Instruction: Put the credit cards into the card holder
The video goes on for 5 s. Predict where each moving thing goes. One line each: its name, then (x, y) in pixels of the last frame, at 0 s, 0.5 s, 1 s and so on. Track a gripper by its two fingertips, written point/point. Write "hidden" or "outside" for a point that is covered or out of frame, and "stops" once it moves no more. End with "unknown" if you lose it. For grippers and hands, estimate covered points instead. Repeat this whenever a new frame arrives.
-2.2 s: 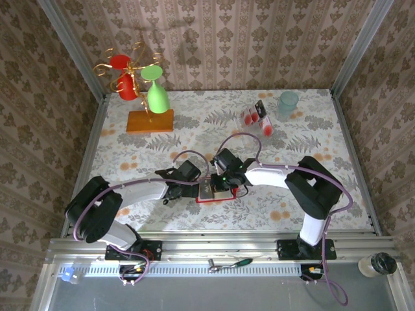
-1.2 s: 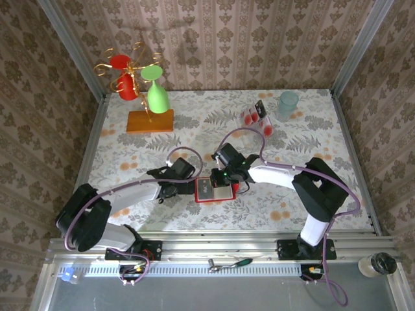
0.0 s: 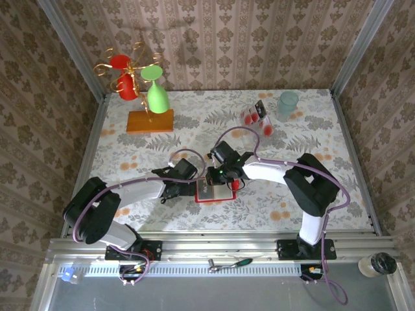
red card holder: (216, 189) (216, 189) (216, 189) (216, 189) (216, 189) (216, 188) (218, 188) (220, 188) (223, 188) stops
robot's left gripper: (167, 186)/(189, 186) (170, 178)/(193, 177) (183, 174)/(204, 172) (190, 175)/(210, 173) (191, 178)/(211, 176) (195, 178)/(215, 177) (203, 169)/(223, 168) (215, 170)/(234, 168) (223, 171)/(241, 169) (226, 171)/(244, 169) (209, 154)/(225, 149)
robot's right gripper: (208, 181)/(209, 181) (217, 169)/(227, 168) (235, 179)/(248, 179) (238, 181)/(244, 181) (239, 182)/(240, 182) (235, 183)/(236, 183) (235, 183)/(236, 183) (239, 178)/(241, 179) (250, 171)/(257, 174) (255, 175)/(263, 178) (231, 184)/(236, 184)

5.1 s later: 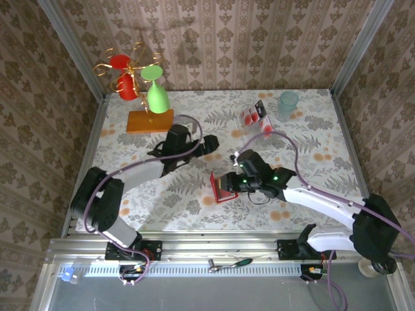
robot's left gripper: (201, 148)/(217, 142) (175, 153)/(191, 144) (183, 166)/(202, 161) (193, 181)/(213, 183) (197, 182)/(218, 184) (197, 182)/(218, 186) (198, 180)/(219, 187) (199, 179)/(219, 188) (199, 179)/(219, 188) (199, 179)/(219, 188) (196, 177)/(217, 185)
robot's right gripper: (221, 183)/(226, 183) (196, 188)/(200, 187) (225, 186)/(228, 186) (228, 187)/(231, 188) (228, 188)/(231, 188) (234, 176)/(237, 177) (240, 177)/(246, 178) (237, 178)/(242, 178) (239, 179)/(239, 180) (229, 182)/(229, 182) (227, 182)/(227, 182)

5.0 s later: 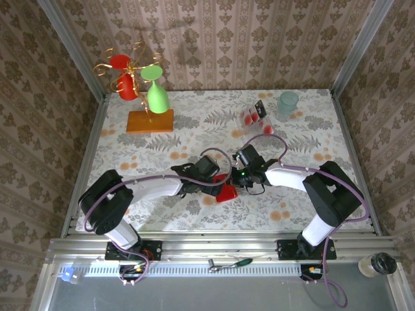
robot's right gripper: (227, 182)/(227, 182) (227, 183)/(227, 183) (226, 183)/(227, 183) (226, 183)/(226, 183) (228, 175)/(228, 175) (226, 179)/(227, 179) (229, 182)/(229, 182) (229, 182)/(229, 182) (233, 177)/(233, 177) (231, 178)/(232, 179) (229, 179)/(229, 179)

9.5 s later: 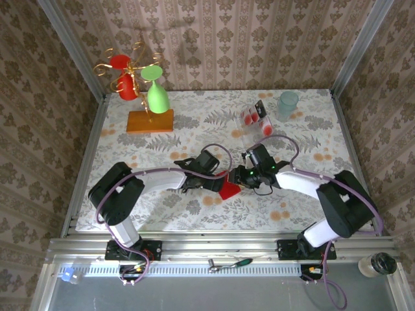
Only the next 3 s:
robot's left gripper: (197, 176)/(217, 182) (188, 161)/(210, 166) (162, 156)/(185, 159) (129, 151)/(155, 151) (120, 150)/(144, 148) (121, 152)/(144, 150) (124, 146)/(147, 146)
robot's right gripper: (229, 180)/(236, 182) (247, 171)/(260, 177) (272, 170)/(292, 178) (294, 157)/(316, 168) (303, 149)/(326, 159) (290, 145)/(313, 150) (283, 145)/(306, 147)

